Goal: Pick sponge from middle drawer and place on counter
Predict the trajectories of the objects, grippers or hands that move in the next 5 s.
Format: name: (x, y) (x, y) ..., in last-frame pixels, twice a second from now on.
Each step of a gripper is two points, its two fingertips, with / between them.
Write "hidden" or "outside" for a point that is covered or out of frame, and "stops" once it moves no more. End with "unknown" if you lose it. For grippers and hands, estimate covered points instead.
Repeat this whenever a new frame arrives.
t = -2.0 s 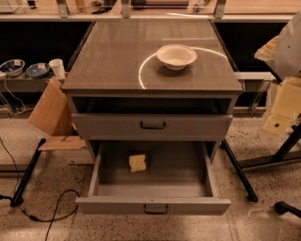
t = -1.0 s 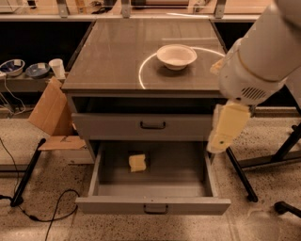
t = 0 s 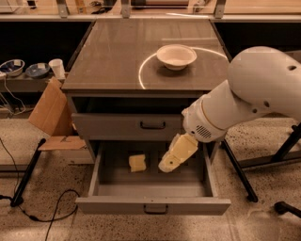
robot gripper: (162, 170)/(162, 164) (157, 173)/(157, 167) (141, 182)/(142, 176) (126, 186)/(127, 180) (111, 189)/(112, 184) (102, 190)/(103, 185) (104, 185)/(104, 181) (111, 176)/(112, 174) (116, 170)/(118, 171) (116, 166)/(119, 168) (117, 164)/(120, 166)

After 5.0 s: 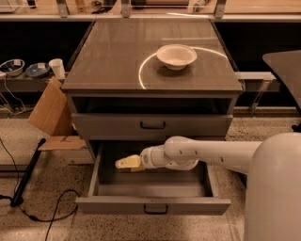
yellow sponge: (137, 163) (137, 163) (137, 163) (137, 163) (137, 163) (134, 163) (130, 162) (133, 165) (140, 169) (146, 164) (150, 146)
robot gripper: (117, 164)/(120, 166) (118, 164)/(121, 165) (117, 162)/(121, 164) (117, 161)/(121, 163) (115, 160)/(119, 162) (121, 159)/(124, 162) (127, 159)/(128, 162) (131, 163)/(132, 165) (137, 166)/(138, 168) (143, 162)/(143, 164) (145, 144)/(146, 145)

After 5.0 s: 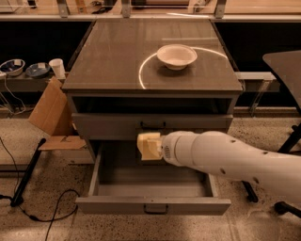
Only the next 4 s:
yellow sponge: (150, 146) (145, 114) (147, 92) (143, 72) (140, 53) (128, 47) (121, 46) (120, 50) (120, 56)
robot gripper: (145, 144)/(146, 145) (142, 110)/(143, 112) (143, 88)/(144, 91) (140, 67)/(141, 70) (137, 46)/(138, 50) (125, 41)/(126, 44) (118, 40)/(119, 43) (115, 42)/(116, 46) (108, 47)/(111, 50)

